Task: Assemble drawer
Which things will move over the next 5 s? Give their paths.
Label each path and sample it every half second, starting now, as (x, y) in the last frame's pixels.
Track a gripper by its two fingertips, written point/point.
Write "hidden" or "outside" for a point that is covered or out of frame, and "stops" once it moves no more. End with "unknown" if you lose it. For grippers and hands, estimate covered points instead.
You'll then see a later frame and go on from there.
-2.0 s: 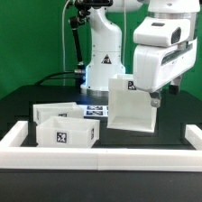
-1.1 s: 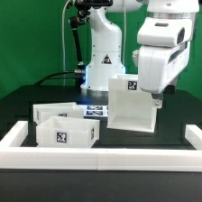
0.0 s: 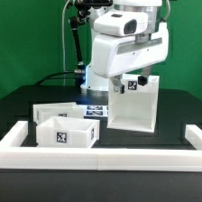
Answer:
white drawer housing: (133, 103) (133, 103) (133, 103) (133, 103) (133, 103) (133, 103) (134, 103) (133, 104) (133, 107) (141, 113) (145, 116)
gripper: (122, 92)/(141, 85) (122, 80)/(150, 79) (125, 77)/(155, 79) (132, 70)/(160, 71) (145, 84)/(172, 85) (146, 85)/(168, 86) (156, 85)/(158, 85) (156, 85)/(158, 85) (156, 89)/(158, 89) (167, 94)/(169, 94) (167, 94)/(169, 94)

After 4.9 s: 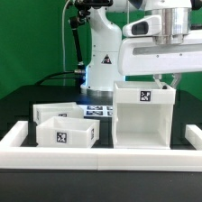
white drawer housing: (144, 115) (150, 118) (151, 118) (150, 118) (157, 118) (167, 119) (175, 120) (179, 122) stops
gripper: (167, 94)/(169, 94) (177, 97)/(179, 97) (179, 97)/(181, 97) (179, 100)/(181, 100) (183, 100)/(185, 100) (186, 101)/(187, 101) (190, 101)/(191, 102) (195, 108)/(196, 108) (192, 107)/(200, 109) (187, 99)/outside (177, 87)/outside

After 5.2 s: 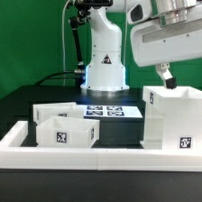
gripper: (175, 87)/outside (152, 85)/(192, 79) (108, 93)/(145, 88) (102, 94)/(138, 91) (83, 102)/(117, 101) (79, 105)/(113, 105) (79, 115)/(110, 115) (74, 123)/(105, 124) (76, 133)/(106, 134) (78, 137)/(107, 138) (90, 137)/(95, 138)

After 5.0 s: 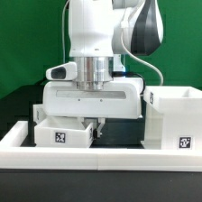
white drawer with knob: (65, 134) (66, 132) (71, 125) (77, 122) (87, 125) (96, 128) (105, 130) (113, 131) (108, 131) (111, 132) (117, 133)
gripper: (90, 137)/(95, 138) (91, 137)/(93, 138) (97, 126)/(99, 126) (98, 124)/(100, 123) (92, 126)/(94, 125) (90, 126)/(91, 126) (97, 127)/(98, 127) (102, 128)/(102, 128) (95, 129)/(95, 129) (95, 129)/(95, 129) (112, 133)/(112, 132)

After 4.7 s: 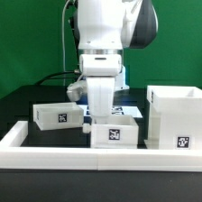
white drawer with knob: (114, 132) (120, 134) (126, 136) (133, 138) (133, 138) (133, 139) (134, 139) (137, 139) (140, 139) (140, 140) (139, 142)
gripper: (100, 130)/(100, 129) (111, 133)/(111, 132) (116, 133)/(116, 132) (117, 134)/(117, 133) (118, 134)/(118, 134) (118, 135)/(118, 134) (119, 135)/(119, 134) (120, 135)/(120, 134) (123, 135)/(123, 134) (123, 136)/(123, 134) (125, 140)/(122, 130)

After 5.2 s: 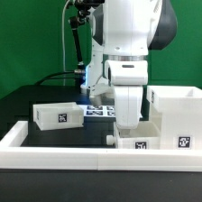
white drawer with knob: (139, 142) (139, 142) (139, 142) (139, 142) (139, 142) (139, 142) (139, 142) (146, 141) (151, 141) (166, 141) (176, 141)
gripper: (124, 140)/(121, 129) (120, 122)/(116, 112) (116, 122)/(112, 111) (101, 128)/(97, 117) (101, 141)/(96, 130) (107, 143)/(102, 133) (106, 145)/(102, 137) (118, 145)/(113, 137) (122, 145)/(117, 138) (139, 146)/(131, 139) (150, 146)/(141, 138)

